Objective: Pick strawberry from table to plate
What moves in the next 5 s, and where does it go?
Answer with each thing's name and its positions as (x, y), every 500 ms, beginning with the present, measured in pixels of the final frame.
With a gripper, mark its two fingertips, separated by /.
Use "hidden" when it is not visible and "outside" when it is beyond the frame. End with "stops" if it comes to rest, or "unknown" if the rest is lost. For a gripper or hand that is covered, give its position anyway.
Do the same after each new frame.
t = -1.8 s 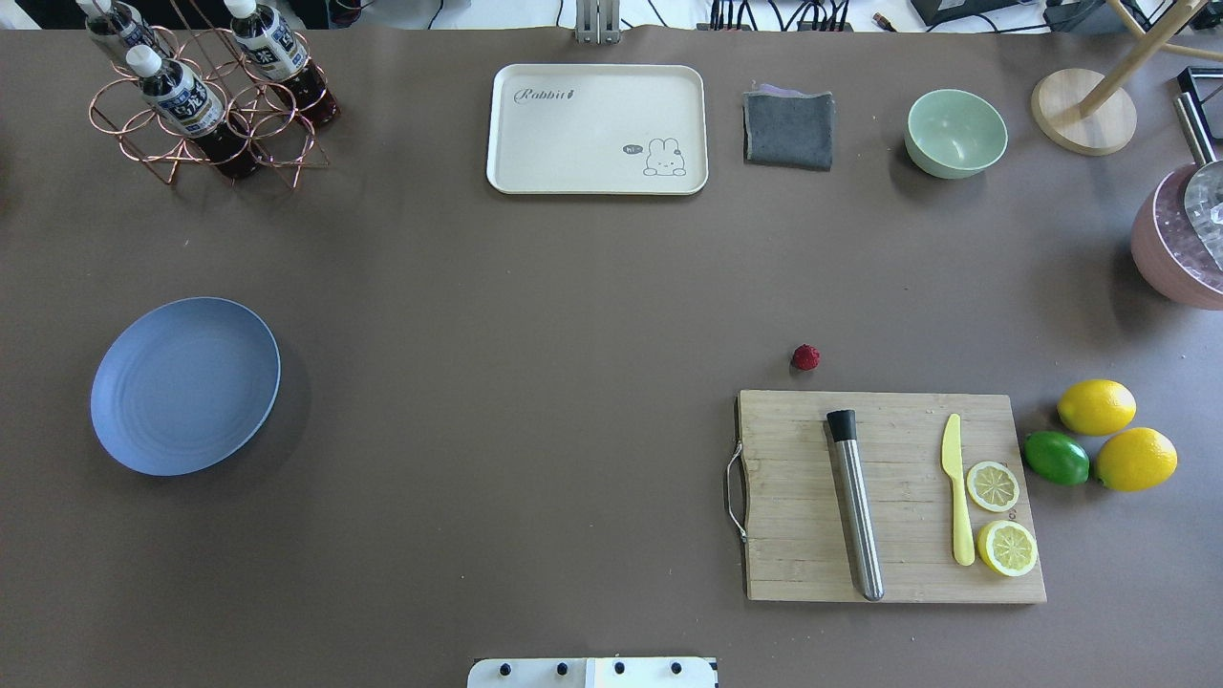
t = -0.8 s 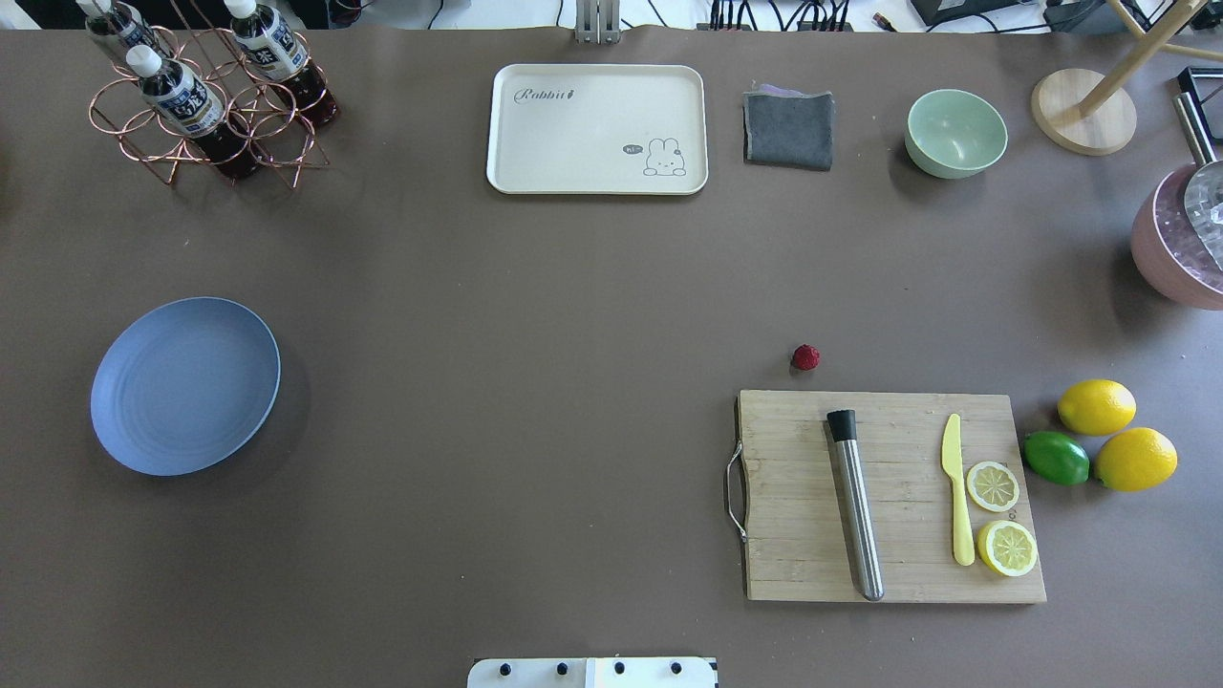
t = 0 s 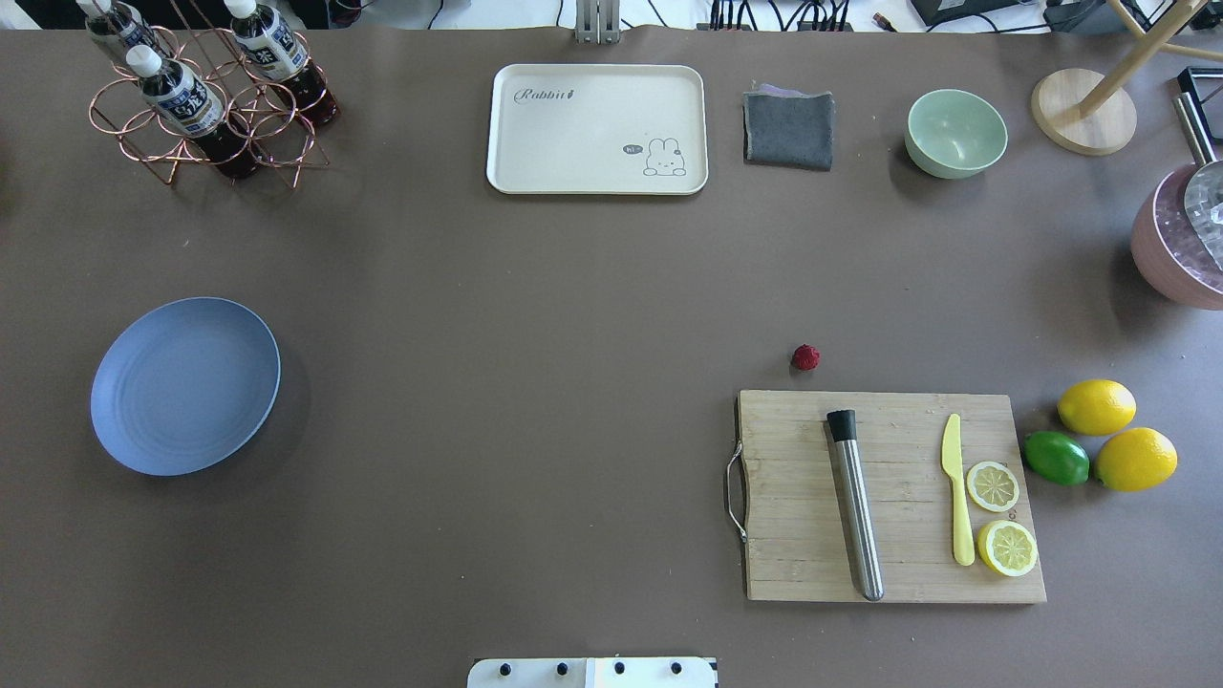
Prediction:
blue plate: (185, 386) (185, 386) (185, 386) (185, 386) (185, 386) (185, 386) (185, 386) (187, 385) (193, 382) (212, 373) (333, 318)
robot's left gripper: outside outside outside outside (29, 340)/(97, 342) (72, 365)/(131, 372) (85, 367)/(137, 373) (93, 367)/(138, 372) (114, 371)/(124, 372) (133, 358)/(139, 359) (227, 306)/(230, 306)

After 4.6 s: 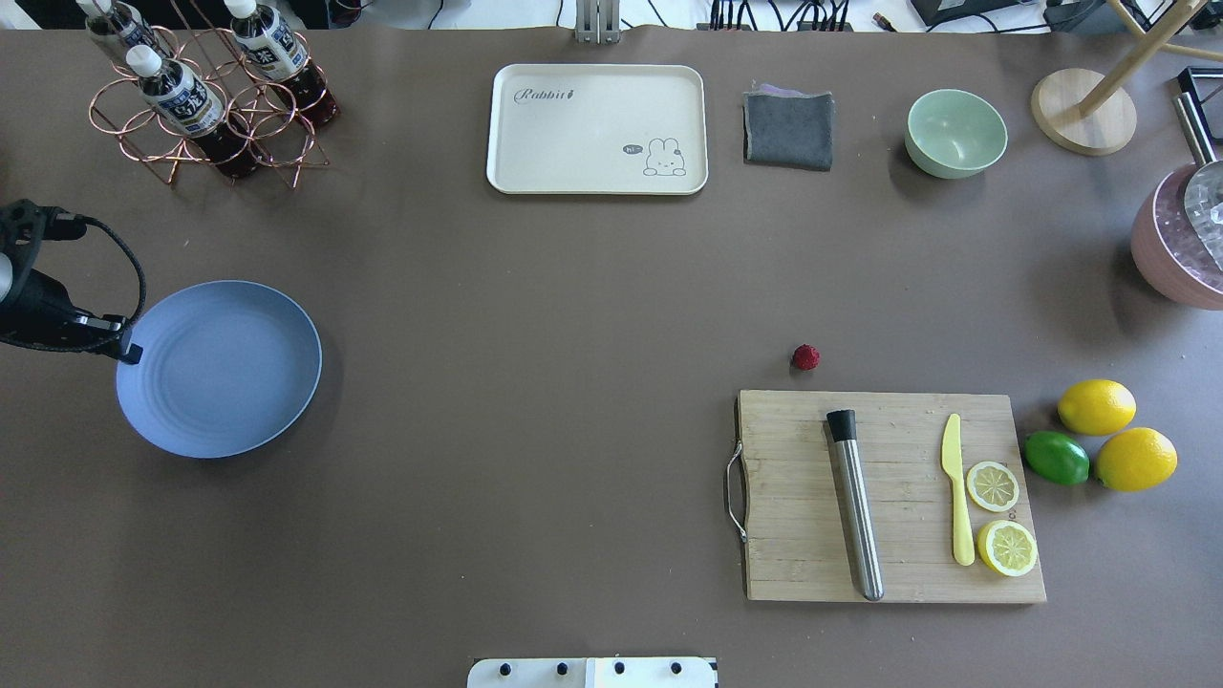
blue plate: (220, 369) (382, 318) (572, 373) (588, 379) (598, 382) stops
red strawberry: (806, 357) (806, 357) (806, 357) (806, 357) (806, 357) (806, 357) (806, 357) (806, 357) (790, 341) (710, 356) (643, 371)
robot's left gripper: (146, 346)/(149, 346) (287, 309)/(290, 309) (482, 375)/(486, 374) (514, 388)/(517, 387) (491, 372)/(525, 367) (453, 341)/(505, 329) (406, 322)/(459, 309) (400, 322)/(453, 309) (375, 303)/(428, 288) (248, 267)/(299, 260) (108, 264)/(158, 265)
robot's right gripper: outside outside outside (1120, 256)/(1188, 248) (918, 293)/(986, 293) (801, 336)/(866, 336) (773, 359)/(831, 356) (787, 362)/(820, 360) (780, 349)/(802, 348) (691, 350)/(715, 351) (612, 378)/(637, 380)

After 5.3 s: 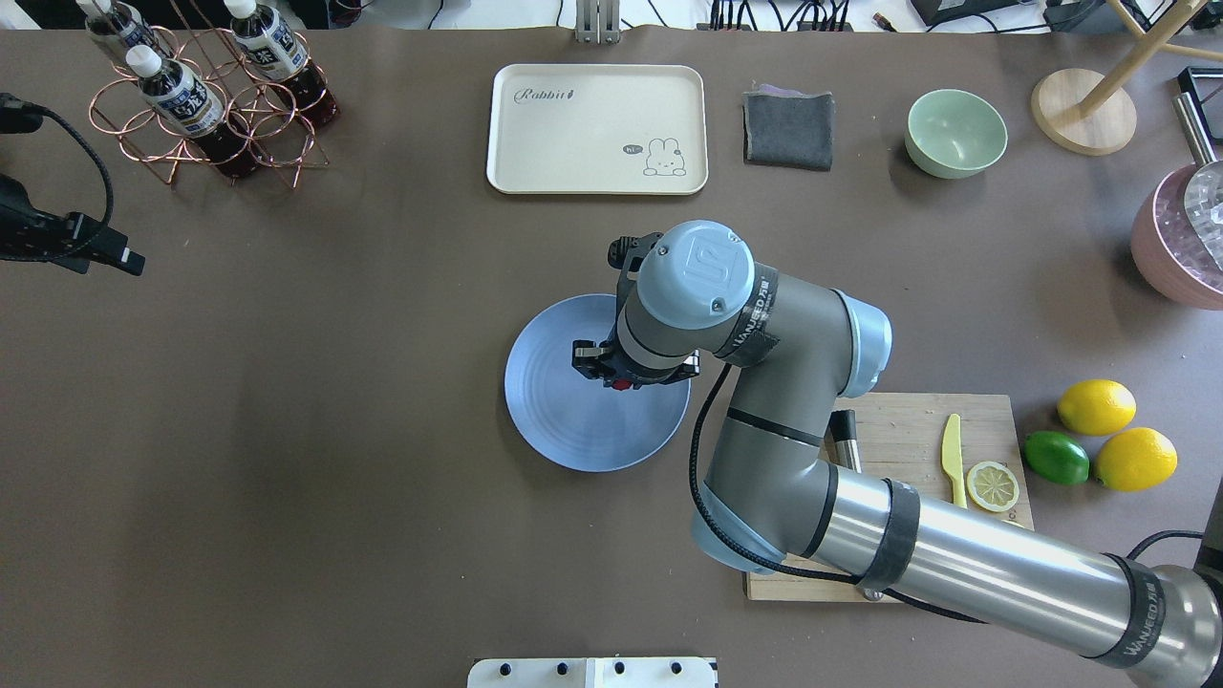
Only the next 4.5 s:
robot's left gripper: (61, 264)/(112, 269) (37, 275)/(89, 279) (34, 277)/(86, 281) outside/(51, 264) outside outside outside outside outside outside
robot's right gripper: (593, 385)/(618, 387) (587, 385)/(611, 386) (567, 373)/(632, 377) (712, 292)/(790, 297) (980, 249)/(1052, 240) outside outside outside outside outside

